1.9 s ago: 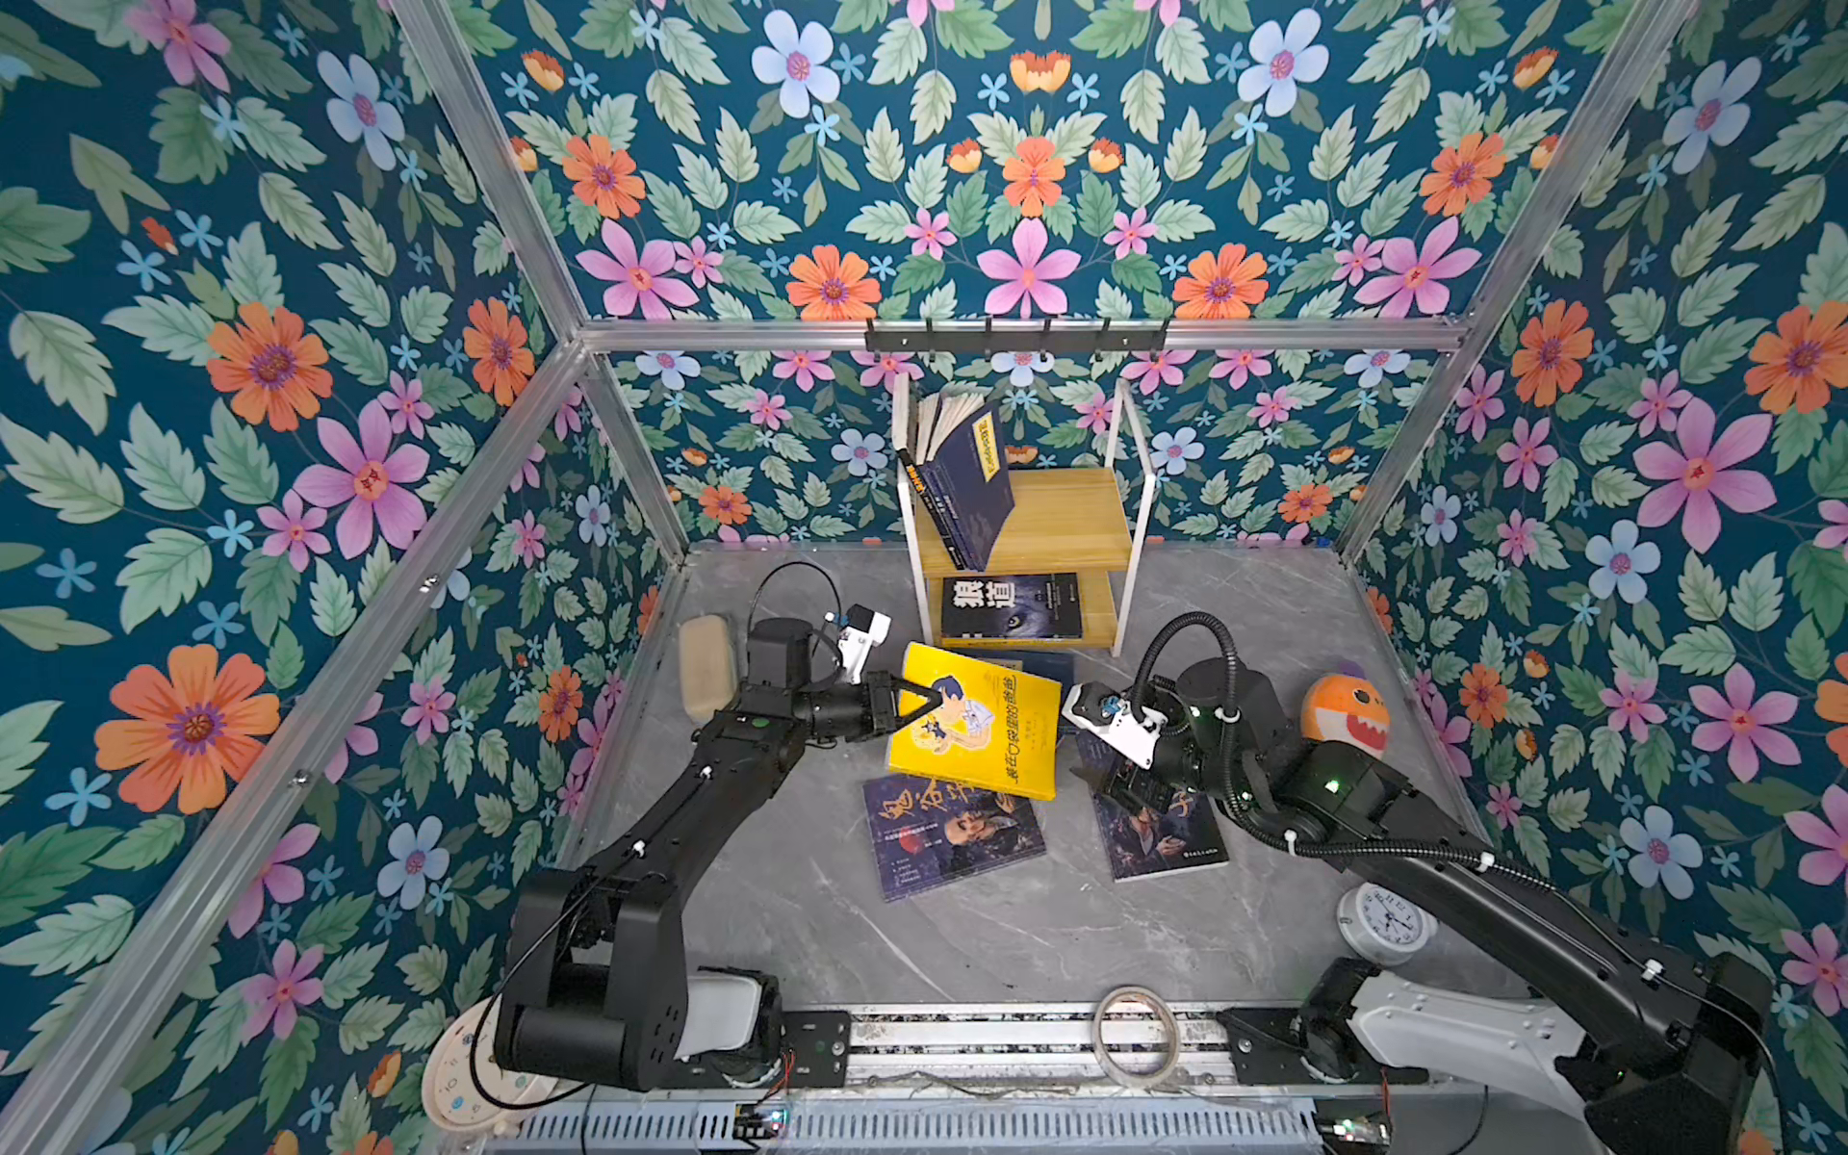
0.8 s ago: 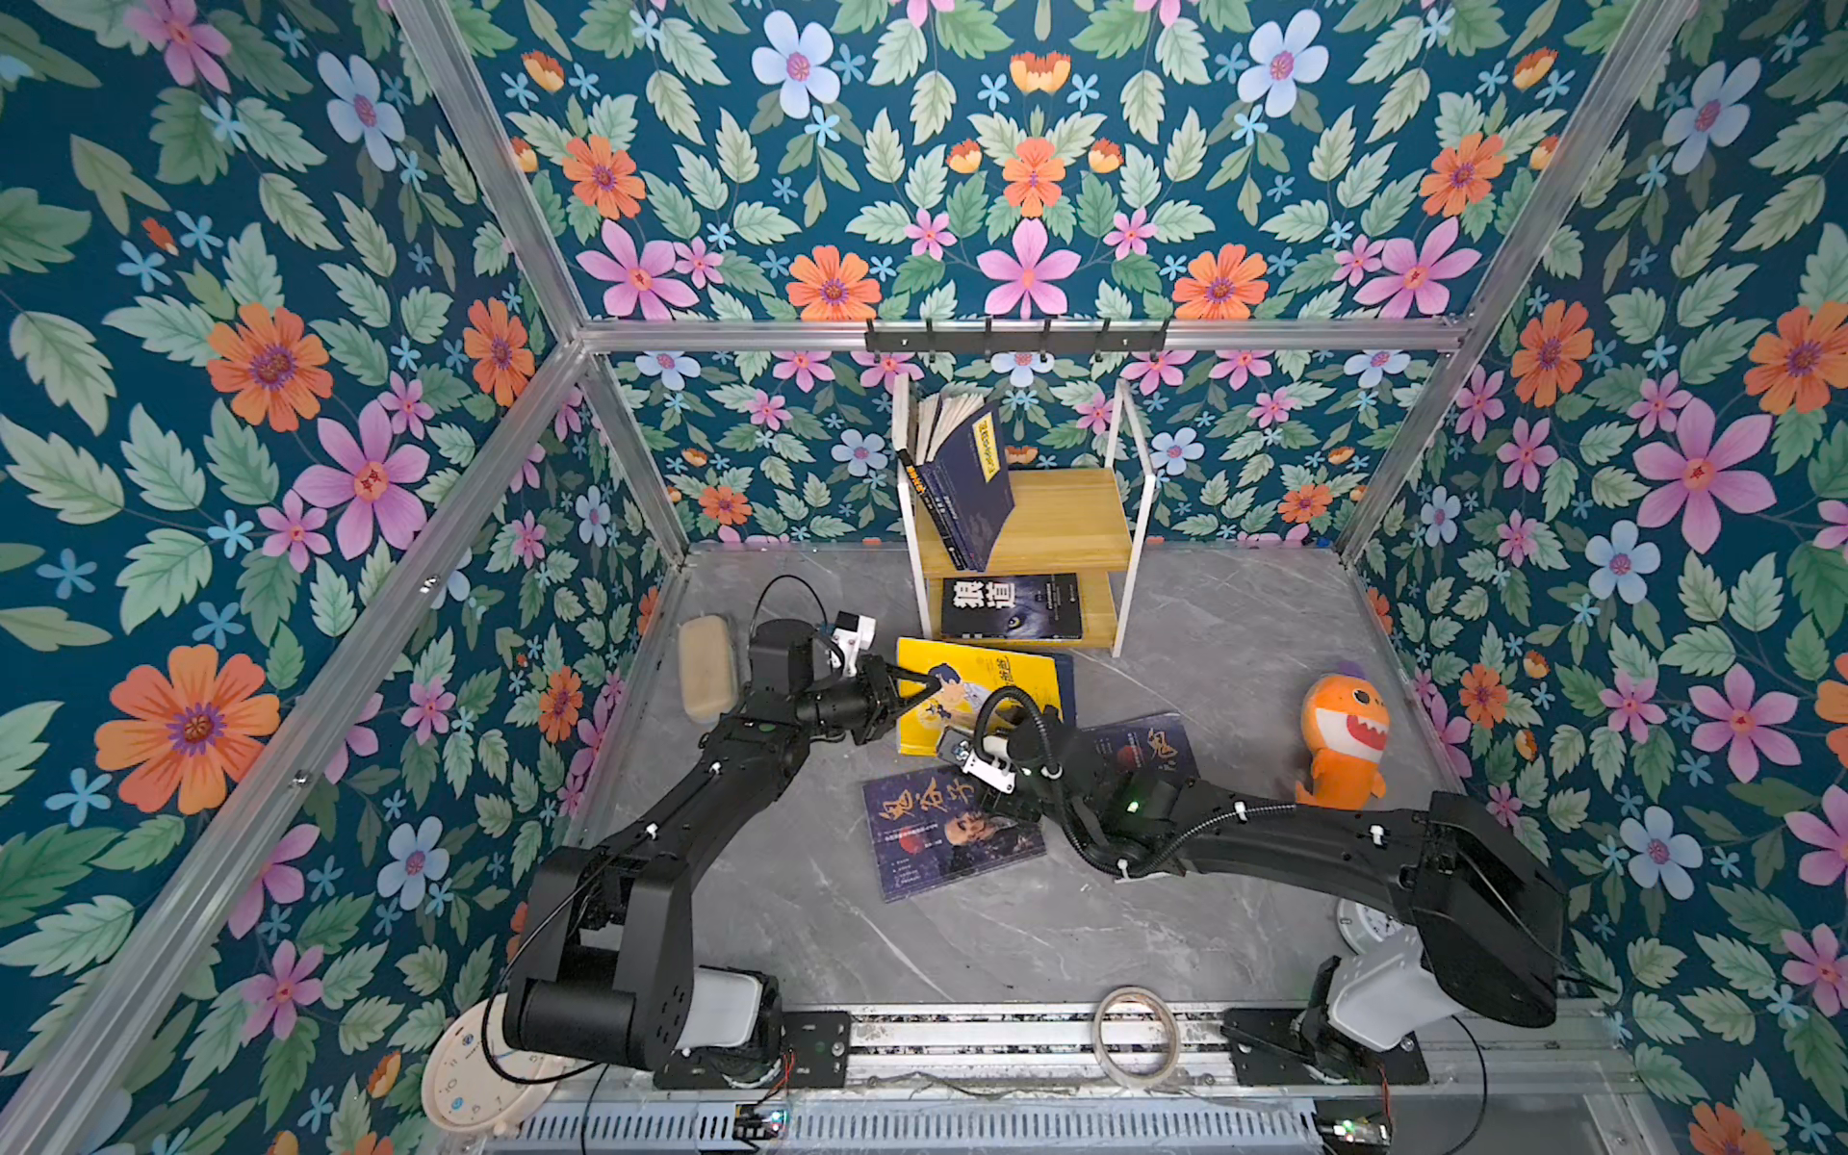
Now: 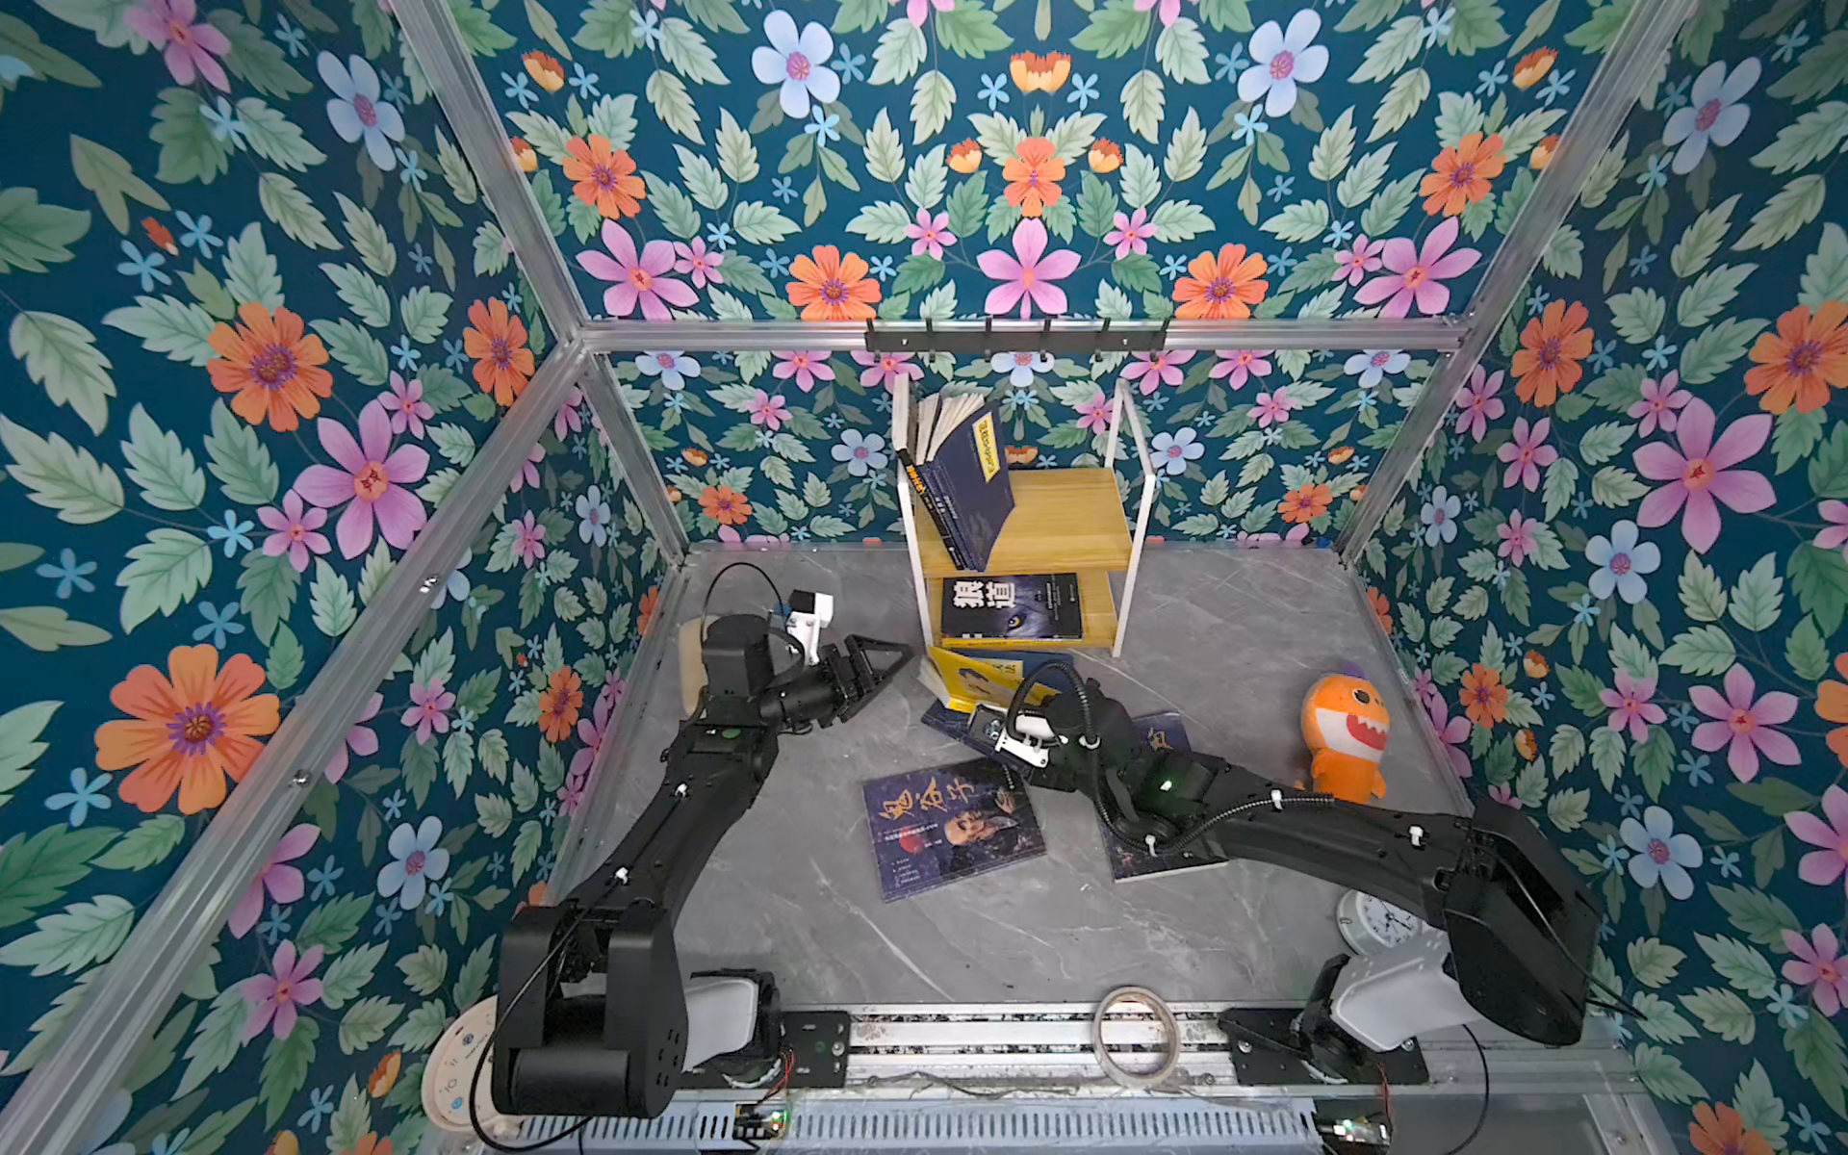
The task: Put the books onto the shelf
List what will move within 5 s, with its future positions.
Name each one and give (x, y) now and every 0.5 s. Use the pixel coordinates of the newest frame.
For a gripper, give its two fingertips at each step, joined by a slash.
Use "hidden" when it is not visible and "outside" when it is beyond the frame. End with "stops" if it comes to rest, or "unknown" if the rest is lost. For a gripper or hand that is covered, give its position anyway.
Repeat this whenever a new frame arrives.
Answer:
yellow book: (993, 681) (1019, 650) (1016, 609) stops
robot's left gripper: (890, 672)/(909, 650) (807, 663)/(850, 645) (772, 656)/(826, 640) stops
robot's right gripper: (1022, 717)/(1024, 710) (1048, 675)/(1050, 668) (1034, 630)/(1036, 624) (1023, 622)/(1024, 616) (1021, 629)/(1022, 624) (1015, 614)/(1016, 608) (1010, 628)/(1015, 606) (1009, 648)/(1016, 615) (1005, 650)/(1012, 626) (1015, 641)/(1020, 623) (1012, 636)/(1016, 621)

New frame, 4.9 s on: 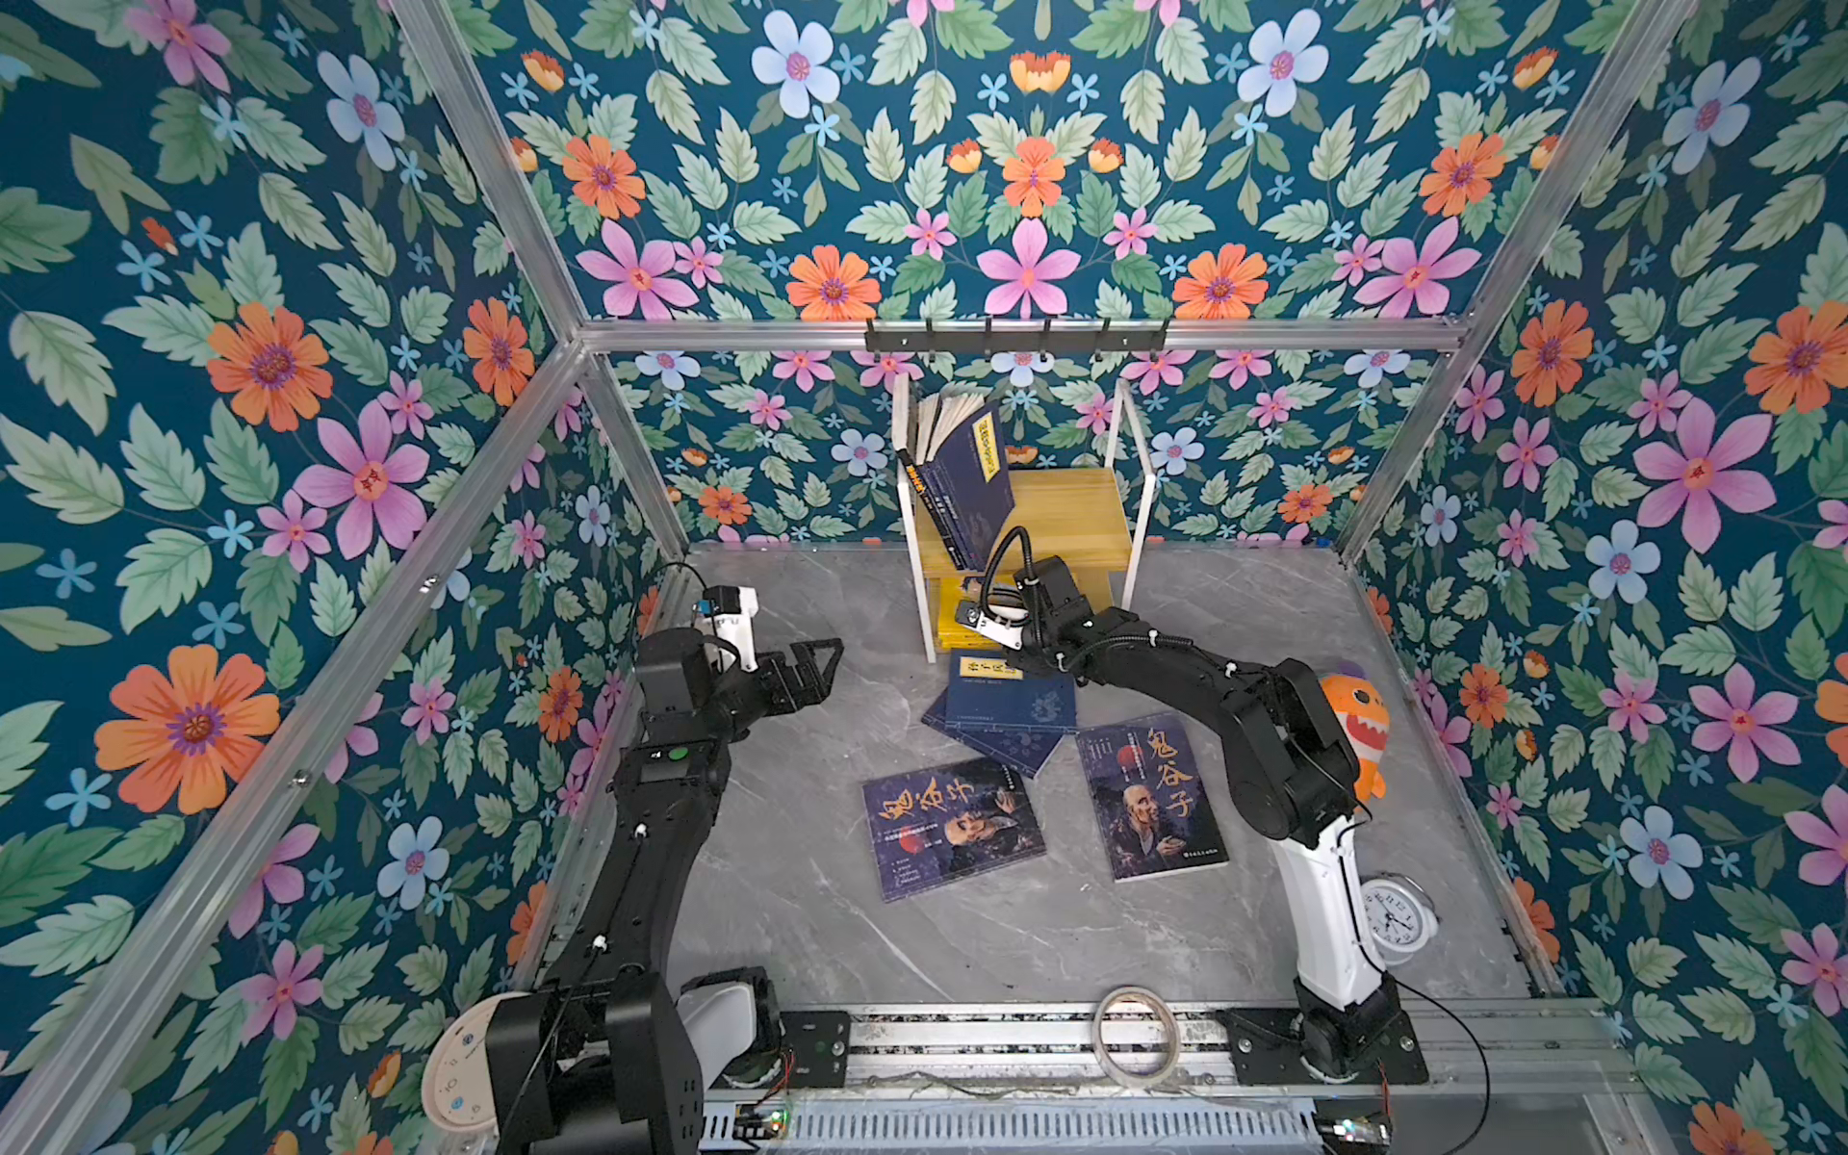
robot's left gripper: (783, 654)/(838, 644) (784, 655)/(839, 644) (784, 656)/(839, 645) (785, 657)/(840, 646) (801, 662)/(852, 654) (865, 675)/(908, 668) (905, 700)/(938, 687) (929, 696)/(948, 687) (940, 713)/(955, 705) stops
robot's right gripper: (1013, 637)/(1017, 623) (1015, 631)/(1018, 619) (1015, 625)/(1017, 617) (1021, 639)/(1029, 621) (1041, 677)/(1071, 658) (1075, 691)/(1105, 698) (1072, 686)/(1093, 700) (1064, 681)/(1082, 696) (1059, 681)/(1071, 695) stops

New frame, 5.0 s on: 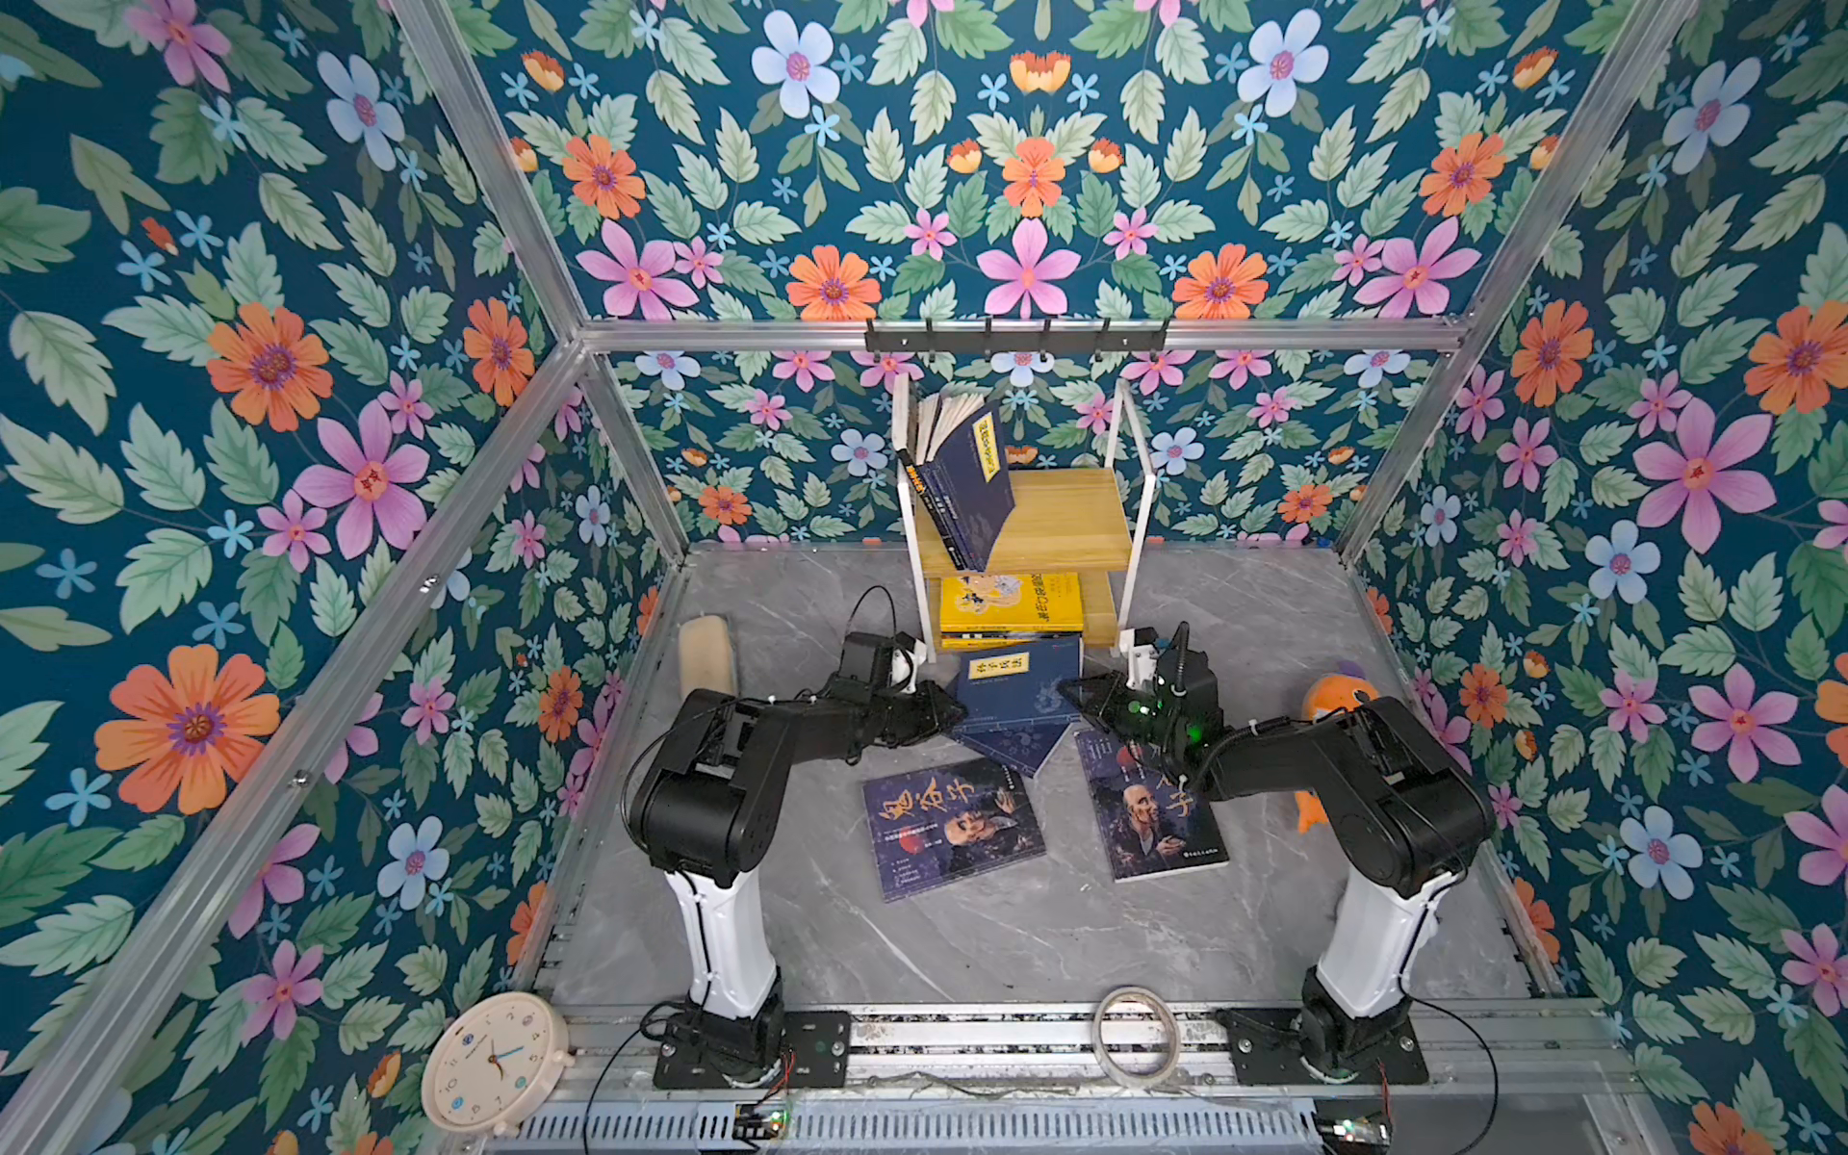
blue book with yellow label: (1019, 684) (1038, 688) (1051, 684) (1010, 658) (974, 643) (953, 639) (945, 636) (944, 638) (936, 640) (928, 641) (945, 661)
robot's left gripper: (953, 719)/(966, 713) (931, 707)/(971, 696) (911, 668)/(951, 668) (900, 647)/(927, 651) (904, 643)/(917, 642) (904, 639)/(906, 638) (890, 629)/(892, 628) (890, 634)/(892, 633) (890, 636)/(893, 636) (888, 636)/(890, 634) (860, 626)/(884, 618)
robot's right gripper: (1062, 687)/(1062, 688) (1087, 702)/(1089, 704) (1100, 692)/(1101, 694) (1066, 665)/(1067, 666) (1031, 651)/(1031, 651) (1018, 660)/(1022, 666) (1044, 683)/(1069, 687) (995, 699)/(1030, 666) (939, 720)/(956, 676) (942, 682)/(942, 682) (972, 698)/(973, 694)

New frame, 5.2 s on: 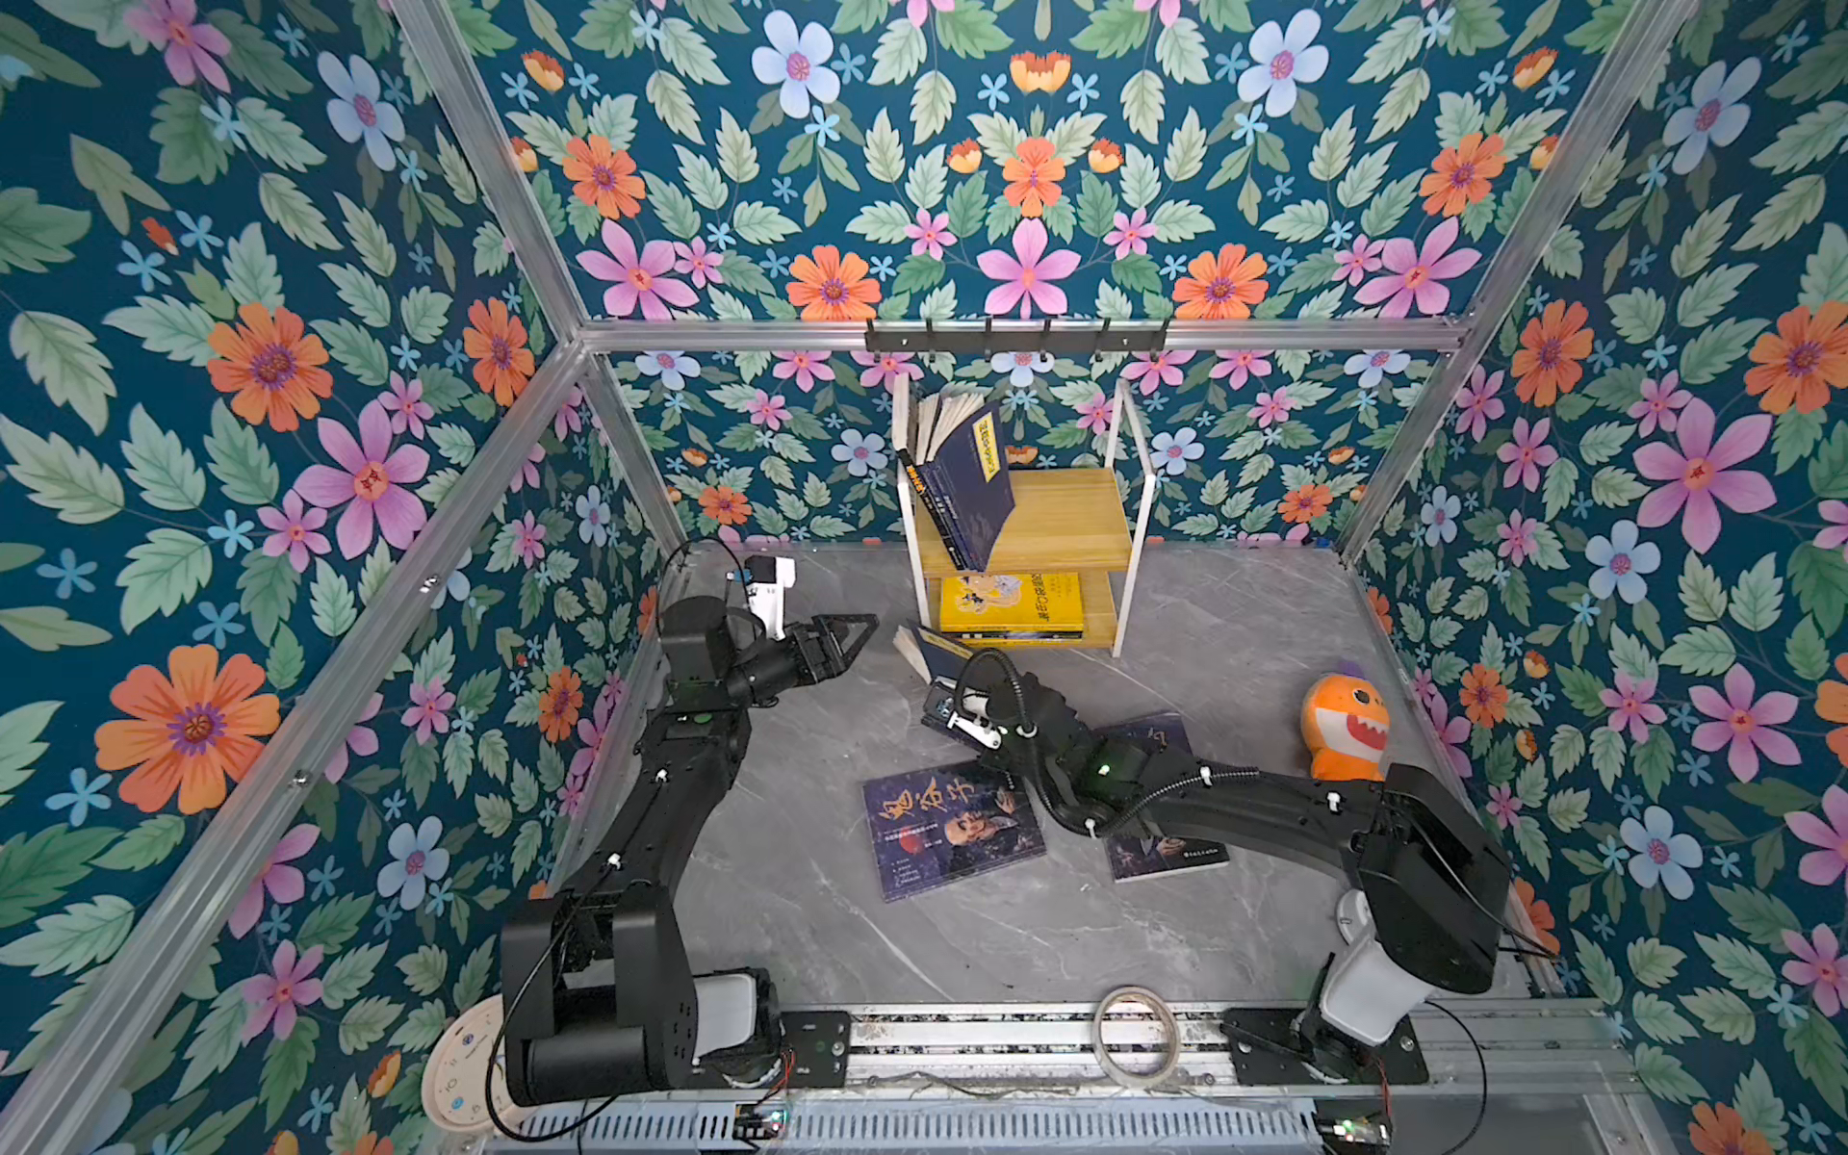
blue book with yellow label: (956, 673) (1027, 596) (1027, 529) (1016, 485) (1003, 477) (984, 482) stops
robot's left gripper: (844, 625)/(872, 618) (807, 632)/(854, 621) (800, 631)/(851, 624) stops
robot's right gripper: (990, 695)/(992, 692) (1051, 637)/(1054, 635) (1056, 543)/(1060, 542) (1052, 497)/(1056, 496) (1024, 496)/(1027, 495) (996, 508)/(999, 506) (978, 507)/(980, 506) (961, 530)/(979, 521) (999, 540)/(1014, 533) (1027, 508)/(1028, 508) (1005, 515)/(1006, 515)

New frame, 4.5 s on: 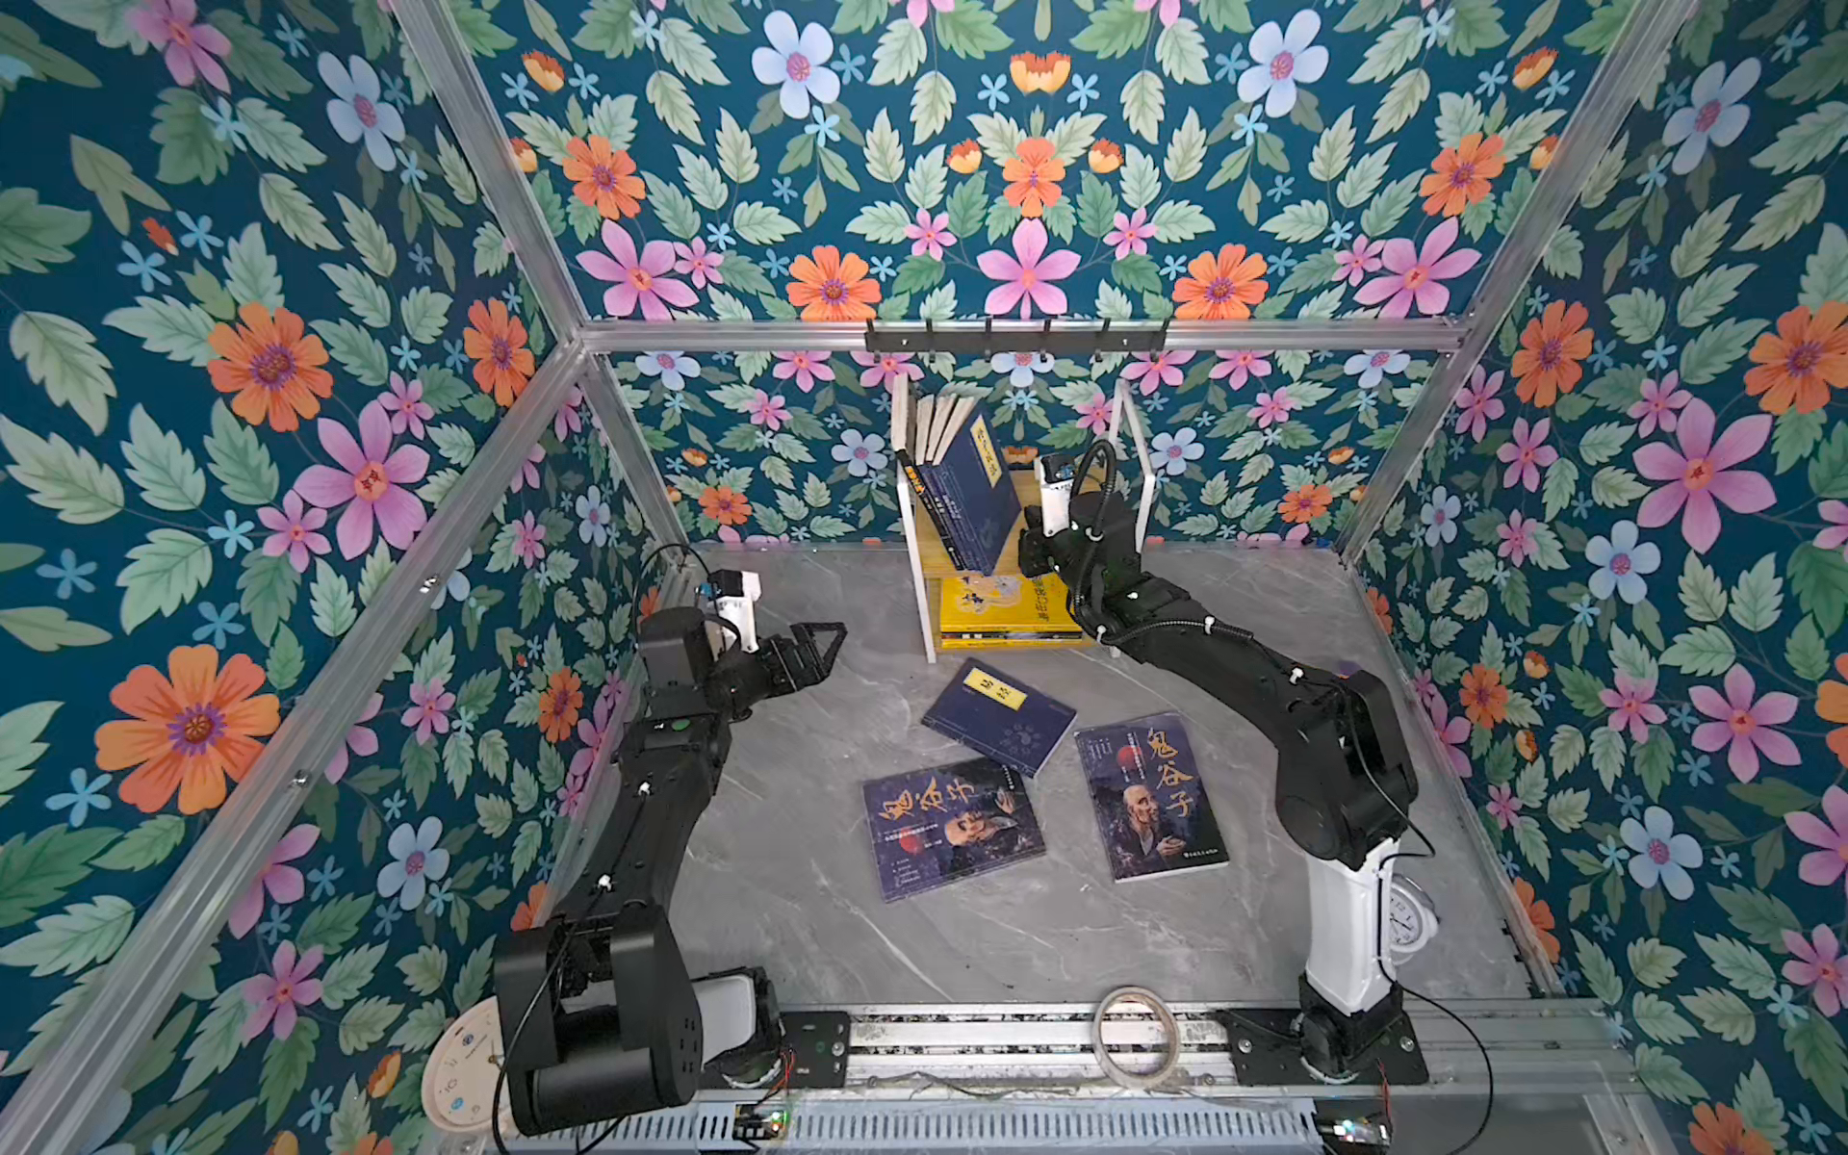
robot's left gripper: (791, 641)/(841, 627) (791, 641)/(841, 627) (792, 641)/(841, 628) (800, 648)/(850, 631) (825, 722)/(872, 700) (839, 809)/(883, 775) (840, 826)/(884, 792) (850, 829)/(889, 802) (857, 831)/(884, 812) (853, 815)/(869, 804) (863, 802)/(867, 798)
robot's right gripper: (1029, 509)/(1030, 509) (1007, 516)/(1007, 516) (998, 508)/(1001, 508) (1022, 504)/(1037, 500) (1046, 601)/(1084, 592) (1035, 774)/(1076, 763) (1042, 815)/(1080, 812) (1028, 835)/(1063, 833) (990, 837)/(1022, 834) stops

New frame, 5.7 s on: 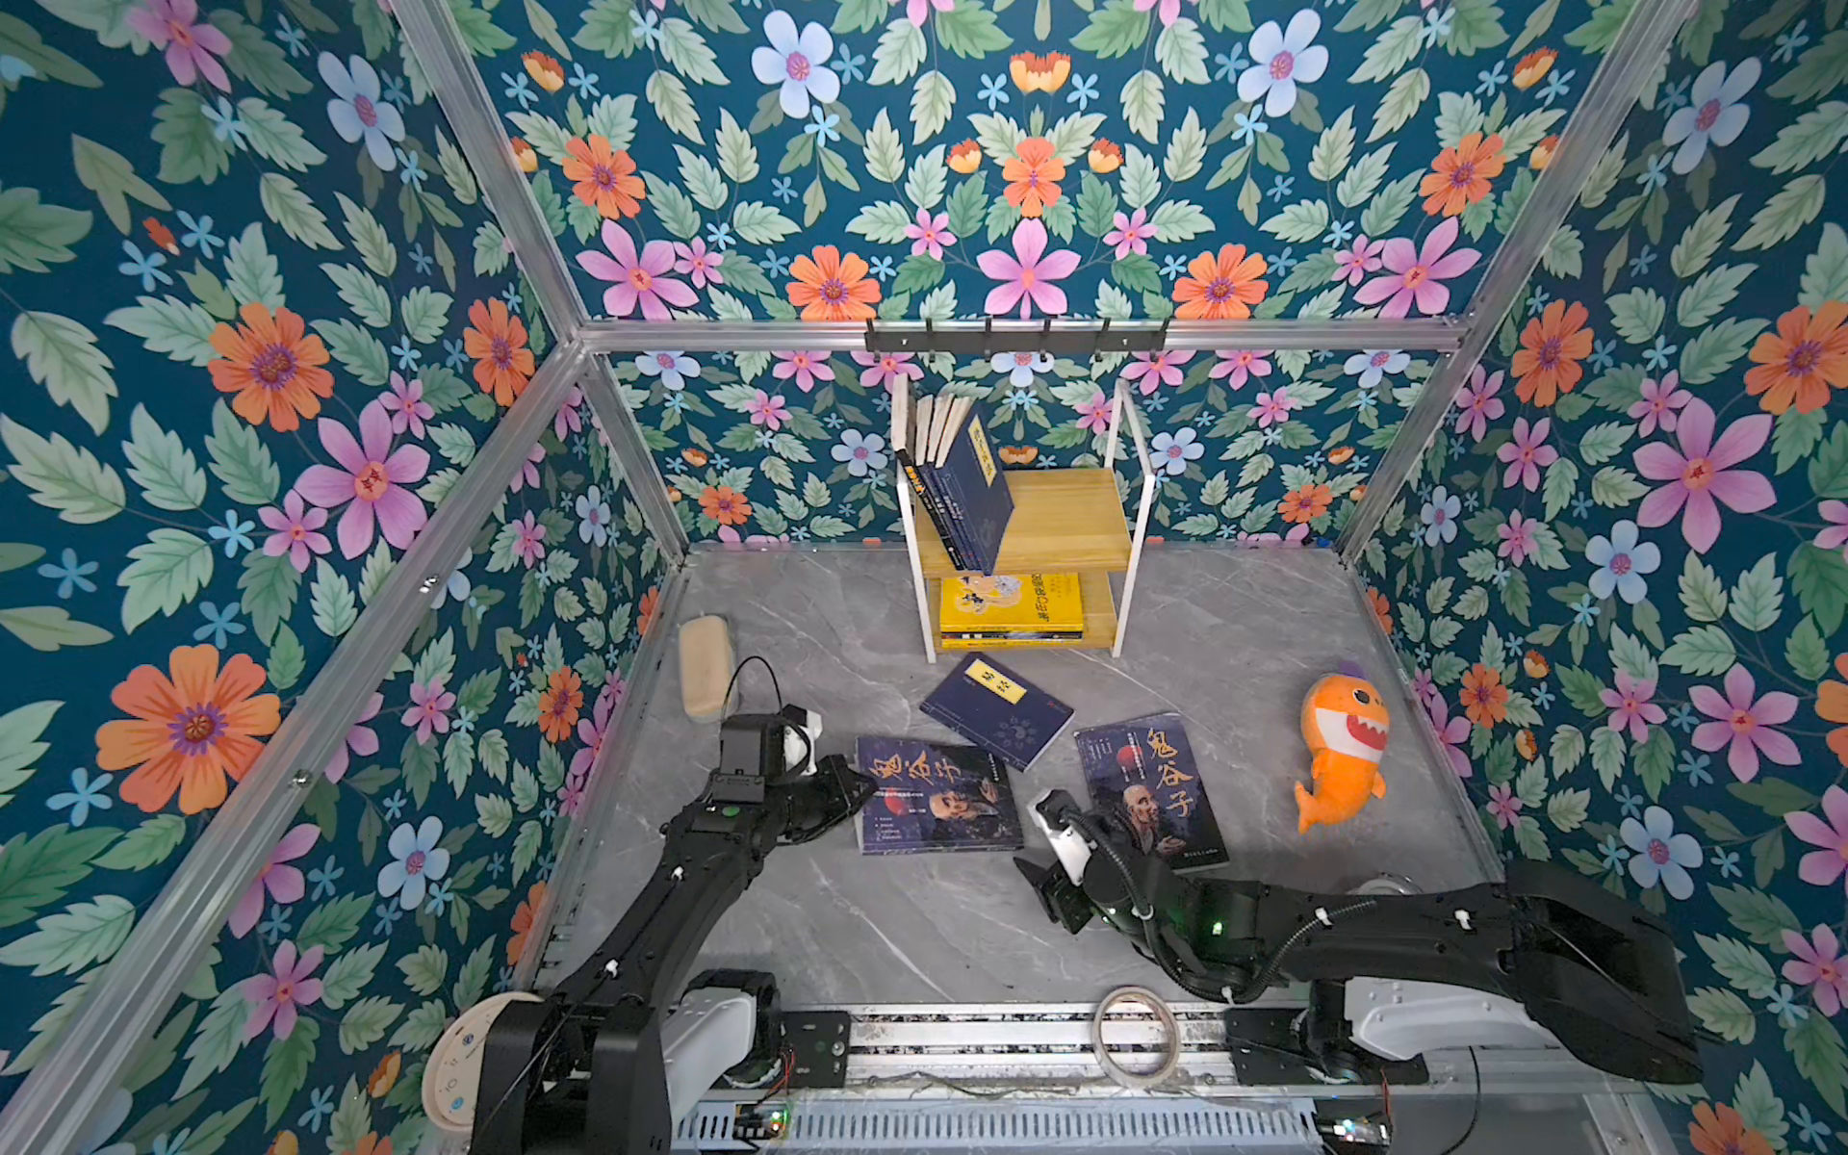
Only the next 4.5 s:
purple book with orange characters: (938, 794) (941, 796) (943, 799) (946, 794) (992, 749) (1050, 684) (1047, 644) (1038, 620) stops
robot's left gripper: (871, 789)/(875, 786) (874, 791)/(878, 787) (866, 789)/(881, 779) (812, 740)/(860, 729) (792, 724)/(858, 721) (796, 720)/(863, 721) (808, 723)/(874, 726) stops
robot's right gripper: (1018, 861)/(1053, 827) (936, 868)/(959, 816) (946, 827)/(948, 823) (954, 838)/(957, 832) (1009, 767)/(1012, 760) (1065, 710)/(1067, 703) (1052, 663)/(1054, 657) (1039, 637)/(1041, 632) (1042, 647)/(1044, 642) (1040, 660)/(1042, 654)

